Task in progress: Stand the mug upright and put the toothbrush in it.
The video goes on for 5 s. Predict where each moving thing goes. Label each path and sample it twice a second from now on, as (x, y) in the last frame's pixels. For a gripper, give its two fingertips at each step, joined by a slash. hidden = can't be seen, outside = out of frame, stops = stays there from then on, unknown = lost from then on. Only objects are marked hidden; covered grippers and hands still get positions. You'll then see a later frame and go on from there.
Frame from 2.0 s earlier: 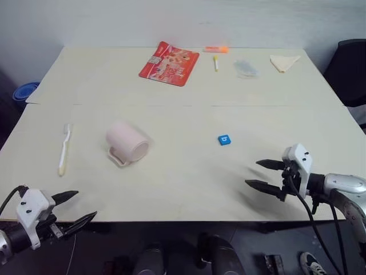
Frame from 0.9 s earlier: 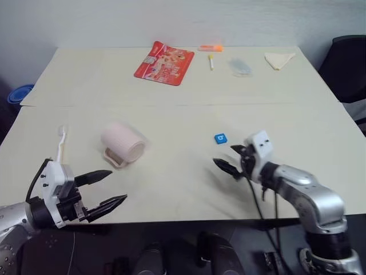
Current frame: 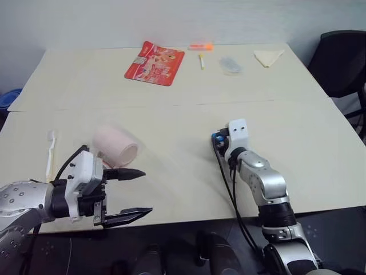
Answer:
blue letter block: (217, 137) (283, 150) (325, 163) hidden (332, 171) hidden hidden hidden hidden hidden hidden
pink mug: (115, 147) (121, 145) (113, 148) (112, 149) (122, 145) (127, 143) (130, 142) (136, 150) (195, 107) (198, 148) (196, 157)
white and yellow toothbrush: (50, 156) (58, 152) (49, 158) (47, 159) (58, 152) (61, 152) (62, 152) (61, 152) (56, 154) (59, 151) (58, 151)
left gripper: (146, 174)/(153, 209) (146, 151)/(157, 182) (154, 151)/(162, 182) (110, 150)/(129, 168) (103, 166)/(101, 169) (118, 159)/(117, 162) (128, 153)/(127, 157) (124, 154)/(123, 157) (174, 95)/(175, 100) (183, 129)/(185, 132) (164, 136)/(179, 152)
right gripper: (221, 136)/(214, 139) (287, 146)/(276, 151) (332, 159)/(312, 160) (258, 119)/(239, 141) (217, 127)/(213, 159) (213, 123)/(205, 155) (209, 119)/(198, 151) (218, 124)/(207, 154) (243, 127)/(228, 151) (250, 135)/(234, 155) (235, 148)/(227, 174)

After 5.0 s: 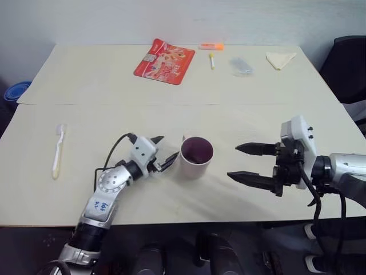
white and yellow toothbrush: (58, 151) (59, 151) (63, 143) (81, 120) (99, 96) (165, 70) (216, 107) (245, 159) (271, 162) (277, 162) (275, 160)
left gripper: (164, 136)/(179, 152) (88, 127)/(92, 135) (63, 126)/(62, 131) (83, 109)/(81, 113) (102, 91)/(101, 94) (166, 66)/(168, 69) (216, 104)/(221, 107) (186, 101)/(201, 113) (156, 108)/(165, 136) (158, 124)/(160, 158) (161, 123)/(163, 158)
right gripper: (235, 148)/(227, 174) (223, 142)/(219, 170) (219, 140)/(216, 168) (223, 139)/(219, 168) (228, 139)/(222, 167) (238, 137)/(228, 165) (247, 135)/(233, 162) (242, 133)/(230, 160) (268, 119)/(245, 129) (269, 143)/(263, 144) (270, 148)/(267, 150)

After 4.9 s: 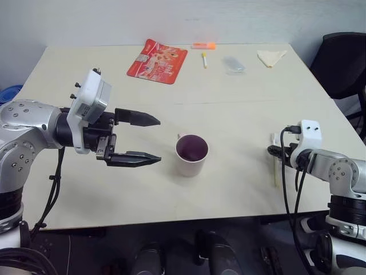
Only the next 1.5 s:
white and yellow toothbrush: (276, 160) (273, 160) (214, 118) (188, 104)
left gripper: (161, 123)/(162, 159) (164, 120)/(165, 156) (155, 117)/(160, 150) (150, 116)/(156, 147)
right gripper: (270, 148)/(268, 150) (269, 148)/(266, 150) (211, 103)/(207, 105) (186, 89)/(181, 92)

